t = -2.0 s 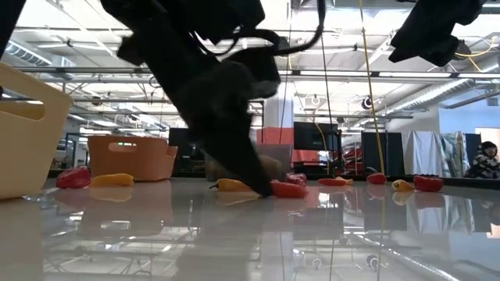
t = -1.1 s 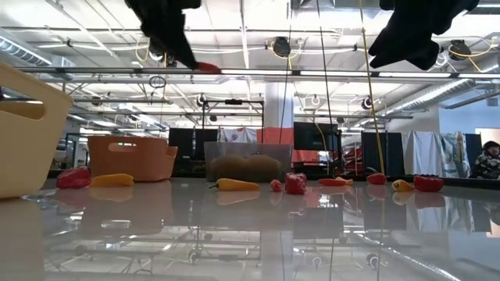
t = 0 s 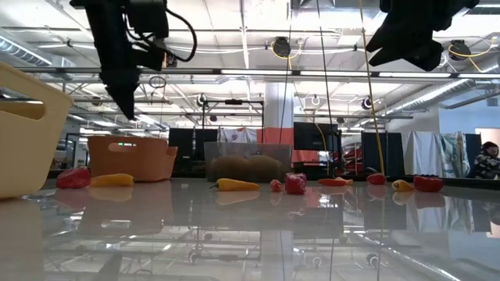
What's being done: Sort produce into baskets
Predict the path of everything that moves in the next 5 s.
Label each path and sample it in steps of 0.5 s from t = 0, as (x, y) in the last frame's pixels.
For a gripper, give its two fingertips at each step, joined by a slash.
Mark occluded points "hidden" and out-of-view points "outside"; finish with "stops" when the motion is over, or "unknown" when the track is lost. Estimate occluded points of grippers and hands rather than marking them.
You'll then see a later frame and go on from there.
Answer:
yellow mini pepper: (112, 180) (112, 180) (112, 180) (112, 180) (112, 180) (112, 180) (112, 181) (114, 175) (122, 155) (131, 131) (141, 126)
robot's left gripper: (131, 116)/(132, 119) (149, 113)/(152, 104) (165, 102)/(162, 87) (177, 137)/(172, 128) (210, 163)/(207, 155) (140, 178)/(131, 182) (121, 189)/(112, 194) (126, 185)/(125, 185) (169, 119)/(169, 119) (153, 91)/(153, 91) (150, 128)/(151, 128)
robot's right gripper: (367, 53)/(370, 65) (366, 53)/(369, 65) (359, 67)/(363, 77) (349, 80)/(353, 89) (352, 81)/(356, 91) (348, 84)/(352, 93) (345, 86)/(349, 94) (344, 84)/(348, 93) (340, 79)/(345, 89) (361, 81)/(367, 95) outside

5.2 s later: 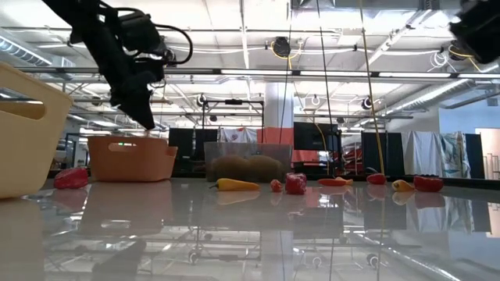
orange mini pepper: hidden hidden hidden hidden (379, 144) (223, 101) (179, 106) (152, 109) hidden hidden hidden
robot's left gripper: (150, 129)/(153, 128) (160, 120)/(166, 116) (183, 79)/(187, 71) (180, 74)/(181, 66) (167, 56)/(168, 46) (152, 70)/(156, 66) (133, 81)/(139, 80) (123, 86)/(131, 83) (123, 86)/(131, 83) (126, 84)/(135, 82) (126, 85)/(135, 81)
robot's right gripper: outside outside outside outside (338, 127)/(340, 128) (206, 85)/(207, 86) (157, 99)/(158, 100) (147, 106)/(153, 110) (167, 95)/(173, 101) (258, 107)/(262, 110) (320, 136)/(325, 137)

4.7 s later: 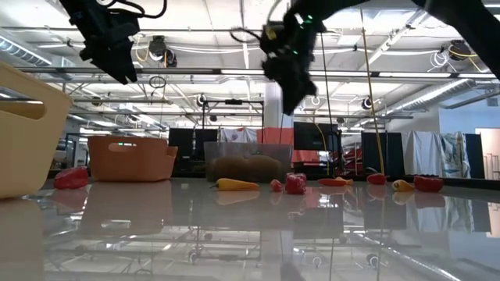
small orange pepper: (343, 181) (343, 181) (344, 181) (345, 181) (345, 181) (283, 149) (220, 118) (159, 94) (139, 101) hidden hidden
robot's left gripper: (126, 84)/(135, 81) (127, 84)/(137, 80) (128, 84)/(139, 79) (127, 84)/(139, 79) (127, 84)/(139, 80) (126, 85)/(137, 80) (113, 90)/(122, 86) (103, 92)/(109, 89) (91, 92)/(95, 90) (89, 85)/(93, 82) (120, 74)/(125, 64)
robot's right gripper: (285, 114)/(289, 116) (323, 149)/(329, 150) (331, 171)/(338, 171) (336, 183)/(343, 183) (338, 187)/(341, 187) (303, 144)/(304, 144) (226, 94)/(227, 95) (158, 89)/(159, 90) (140, 93)/(146, 98) (164, 92)/(174, 101) (296, 84)/(299, 89)

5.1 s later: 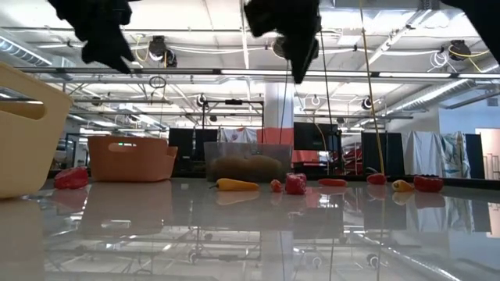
long yellow pepper: (237, 185) (237, 185) (237, 185) (245, 185) (256, 186) (256, 185) (256, 185) (255, 185) (255, 186) (253, 186) (250, 185)
small red pepper: (276, 186) (276, 186) (276, 186) (276, 186) (276, 186) (277, 186) (277, 186) (277, 186) (277, 187) (262, 174) (243, 152)
robot's left gripper: (129, 73)/(133, 61) (161, 64)/(158, 43) (165, 88)/(164, 69) (148, 100)/(148, 84) (130, 111)/(131, 100) (133, 111)/(134, 102) (135, 111)/(133, 103) (135, 111)/(132, 103) (134, 111)/(131, 103) (133, 111)/(131, 102) (114, 118)/(115, 111)
robot's right gripper: (299, 79)/(301, 85) (254, 110)/(253, 115) (229, 153)/(228, 153) (220, 192)/(219, 190) (219, 197)/(219, 196) (241, 153)/(242, 154) (257, 160)/(279, 162) (264, 160)/(292, 162) (268, 196)/(295, 193) (280, 194)/(287, 193) (258, 164)/(260, 164)

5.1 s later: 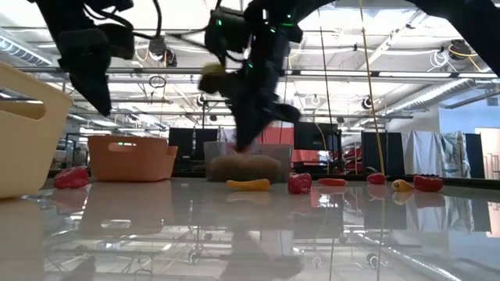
small red pepper: (239, 148) (169, 96) (145, 116) hidden hidden hidden hidden hidden hidden hidden hidden
yellow pepper with stem: (402, 186) (402, 186) (402, 186) (402, 186) (402, 186) (402, 186) (402, 186) (403, 186) (404, 186) (376, 169) (245, 81)
robot's left gripper: (107, 116)/(109, 110) (103, 84)/(106, 76) (95, 82)/(98, 74) (94, 82)/(97, 74) (96, 83)/(99, 75) (110, 96)/(115, 85) (172, 61)/(175, 42) (201, 95)/(209, 76) (204, 98)/(214, 76) (202, 93)/(211, 70) (144, 97)/(149, 83)
robot's right gripper: (241, 151)/(242, 152) (166, 96)/(167, 97) (143, 113)/(144, 115) (142, 100)/(150, 108) (229, 108)/(236, 114) (299, 98)/(302, 101) (387, 133)/(381, 136) (407, 167)/(394, 167) (415, 195)/(398, 194) (402, 196)/(398, 196) (240, 87)/(241, 88)

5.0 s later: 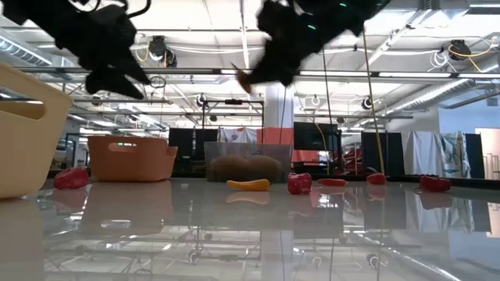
yellow pepper with stem: (245, 81) (172, 92) hidden hidden hidden hidden hidden hidden hidden hidden hidden
robot's left gripper: (144, 97)/(149, 83) (92, 129)/(100, 121) (83, 132)/(93, 127) (93, 128)/(102, 122) (141, 89)/(144, 66) (197, 108)/(198, 83) (267, 123)/(272, 112) (272, 132)/(279, 124) (272, 133)/(278, 124) (254, 134)/(262, 125) (181, 90)/(185, 84)
robot's right gripper: (240, 87)/(241, 88) (162, 86)/(163, 87) (145, 116)/(149, 119) (164, 112)/(172, 118) (251, 95)/(254, 101) (297, 75)/(294, 83) (426, 102)/(425, 111) outside outside outside (342, 132)/(343, 133)

